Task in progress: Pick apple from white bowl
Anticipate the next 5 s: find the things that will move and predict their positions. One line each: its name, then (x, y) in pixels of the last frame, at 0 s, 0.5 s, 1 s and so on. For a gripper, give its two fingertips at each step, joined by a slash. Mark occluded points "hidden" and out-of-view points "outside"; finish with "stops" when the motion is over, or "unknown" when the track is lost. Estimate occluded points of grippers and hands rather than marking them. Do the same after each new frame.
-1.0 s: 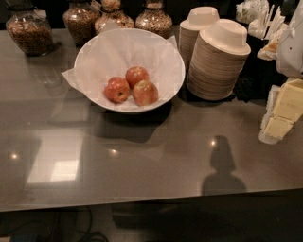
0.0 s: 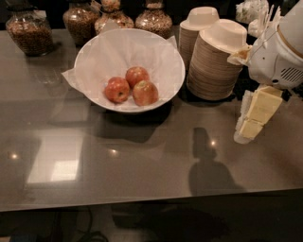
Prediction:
robot gripper: (240, 140)/(229, 60) (227, 134)/(214, 56) (211, 122)/(203, 45) (189, 104)/(187, 37) (167, 86)/(168, 43) (161, 91)/(162, 42) (157, 95)/(157, 48) (152, 93)/(155, 52) (148, 93)/(151, 55) (148, 97)/(153, 55) (149, 100)/(155, 55)

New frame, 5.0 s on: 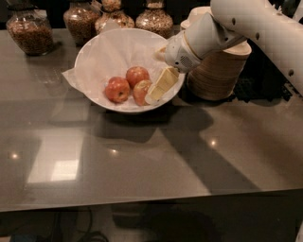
red-yellow apple: (145, 93) (145, 93) (145, 93) (145, 92) (145, 91) (144, 90) (146, 83) (149, 74) (152, 64) (154, 55) (156, 45)
red apple: (137, 78) (137, 78) (136, 78) (133, 79) (131, 78) (129, 78) (129, 78) (132, 78) (134, 79) stops
stack of paper bowls: (217, 61) (217, 61) (217, 61) (217, 61) (217, 60) (217, 60) (218, 59) (219, 57) stops
robot gripper: (149, 100)/(155, 55) (146, 102)/(152, 59) (142, 104)/(149, 68) (140, 104)/(147, 73) (139, 104)/(143, 77) (138, 103)/(140, 82) (140, 96)/(139, 77) (145, 87)/(140, 67) (149, 77)/(142, 57) (151, 69)/(144, 44) (152, 61)/(147, 31)

